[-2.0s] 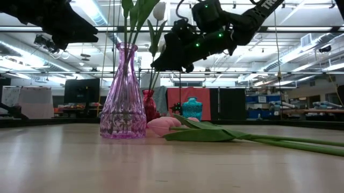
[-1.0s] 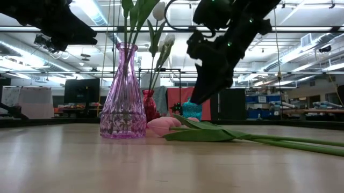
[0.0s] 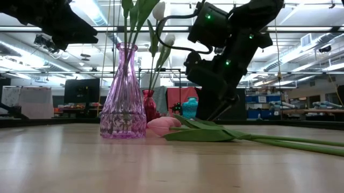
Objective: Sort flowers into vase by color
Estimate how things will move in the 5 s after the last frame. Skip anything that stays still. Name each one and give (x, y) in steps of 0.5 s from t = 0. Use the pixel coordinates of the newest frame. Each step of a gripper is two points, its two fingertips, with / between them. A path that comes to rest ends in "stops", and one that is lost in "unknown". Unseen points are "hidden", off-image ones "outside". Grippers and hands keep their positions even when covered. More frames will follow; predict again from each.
pink tulip: (228, 128) (229, 128) (229, 129) (230, 129) (220, 103) (210, 77) (203, 51) (201, 35) (195, 41) (189, 56) (185, 58)
robot's left gripper: (98, 41)/(97, 34) (97, 41)/(96, 35) (97, 42)/(96, 36) (96, 44)/(95, 37) (96, 43)/(95, 37) (96, 43)/(94, 36) (96, 44)/(95, 37) (96, 44)/(96, 36) (96, 44)/(95, 36) (95, 46)/(95, 39) (95, 47)/(93, 40)
robot's right gripper: (197, 127)/(202, 127) (199, 116)/(202, 116) (201, 120)/(206, 121) (201, 134)/(205, 134) (205, 115)/(206, 115) (193, 73)/(193, 73) (197, 26)/(197, 26) (203, 11)/(203, 11) (192, 22)/(192, 22) (184, 43)/(185, 44) (186, 60)/(189, 63)

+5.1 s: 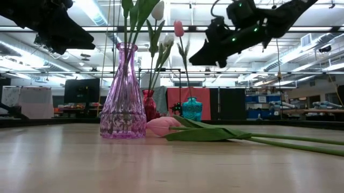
pink tulip: (226, 136) (226, 136) (226, 136) (226, 136) (226, 136) (226, 136) (227, 130) (231, 100) (227, 76) (215, 51) (199, 36)
robot's left gripper: (94, 47)/(93, 40) (96, 44)/(95, 37) (97, 43)/(95, 36) (98, 41)/(97, 33) (98, 40)/(96, 32) (99, 40)/(97, 33) (100, 39)/(98, 31) (100, 38)/(98, 29) (99, 38)/(96, 28) (98, 39)/(96, 29) (101, 37)/(99, 27)
robot's right gripper: (189, 60)/(192, 63) (201, 73)/(203, 77) (207, 91)/(208, 95) (212, 108)/(212, 110) (199, 102)/(197, 104) (193, 120)/(191, 115) (197, 138)/(194, 133) (206, 114)/(206, 114) (219, 75)/(220, 75) (204, 48)/(204, 48) (197, 26)/(197, 26)

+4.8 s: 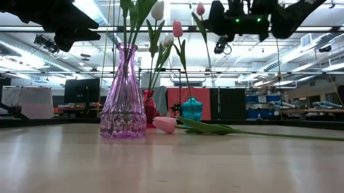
pink tulip: (183, 58) (183, 58) (183, 58) (183, 58) (183, 59) (182, 59) (182, 59) (183, 60) (188, 62) (192, 61) (191, 61)
pink tulip: (205, 33) (191, 41) (190, 39) (189, 37) (189, 37) (190, 39) (188, 47) (186, 58) (188, 60) (191, 58) (191, 58)
teal glass vase: (192, 112) (192, 112) (192, 112) (192, 112) (192, 112) (192, 112) (192, 112) (194, 112) (200, 112) stops
robot's left gripper: (100, 37)/(98, 27) (100, 38)/(99, 29) (99, 41)/(98, 31) (99, 42)/(98, 32) (99, 42)/(99, 32) (100, 41)/(100, 32) (100, 42)/(99, 33) (99, 44)/(98, 35) stops
robot's right gripper: (200, 24)/(200, 24) (190, 27)/(190, 27) (188, 24)/(188, 24) (187, 21)/(187, 21) (191, 25)/(191, 26) (192, 21)/(192, 21) (185, 33)/(185, 34) (181, 47)/(182, 48) (182, 52)/(185, 54) (197, 51)/(200, 53) (212, 92)/(214, 94)

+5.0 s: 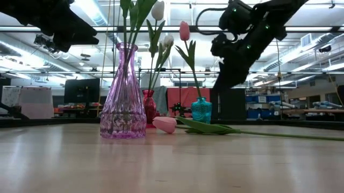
pink tulip: (217, 129) (217, 129) (217, 129) (217, 130) (218, 130) (225, 130) (232, 128) (241, 100) (221, 71) (215, 43) (205, 42)
robot's left gripper: (98, 42)/(96, 34) (101, 41)/(100, 33) (100, 59)/(99, 55) (87, 34)/(85, 30) (84, 35)/(82, 29) (84, 35)/(81, 28) (84, 35)/(80, 28) (83, 35)/(79, 27) (83, 31)/(80, 21) (85, 27)/(83, 16) (86, 28)/(85, 18)
robot's right gripper: (212, 92)/(214, 94) (200, 106)/(200, 106) (181, 109)/(183, 109) (189, 120)/(191, 120) (195, 125)/(196, 124) (208, 132)/(207, 132) (214, 129)/(214, 129) (220, 97)/(220, 97) (210, 59)/(210, 59) (212, 25)/(212, 25) (204, 29)/(204, 29)

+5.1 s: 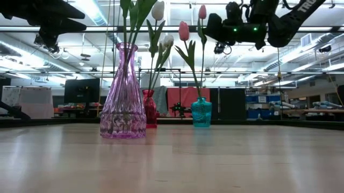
pink tulip: (203, 43) (204, 42) (202, 52) (196, 59) (191, 67) (187, 72) stops
robot's left gripper: (86, 28)/(85, 17) (86, 28)/(85, 17) (86, 28)/(85, 17) (86, 26)/(83, 16) (86, 26)/(83, 16) (86, 21)/(83, 10) (84, 15)/(81, 5) (75, 16)/(70, 5) (70, 9)/outside (68, 13)/(57, 0) (49, 7)/outside
robot's right gripper: (202, 30)/(202, 30) (202, 29)/(202, 29) (198, 39)/(198, 39) (195, 53)/(198, 54) (201, 54)/(204, 56) (215, 49)/(218, 51) (218, 47)/(220, 50) (233, 49)/(234, 52) (245, 38)/(243, 42) (249, 37)/(248, 41) (252, 29)/(249, 33)

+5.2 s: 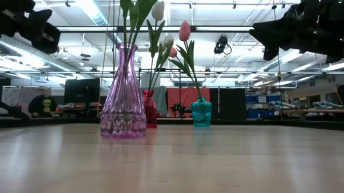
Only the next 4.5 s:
robot's left gripper: (49, 13)/outside (58, 25)/(38, 11) (57, 14)/outside (58, 8)/outside (58, 8)/outside (62, 11)/outside outside outside outside outside
robot's right gripper: (252, 26)/(249, 32) (249, 30)/(246, 36) (243, 39)/(241, 43) (243, 40)/(242, 41) (250, 44)/(250, 44) (252, 46)/(252, 46) stops

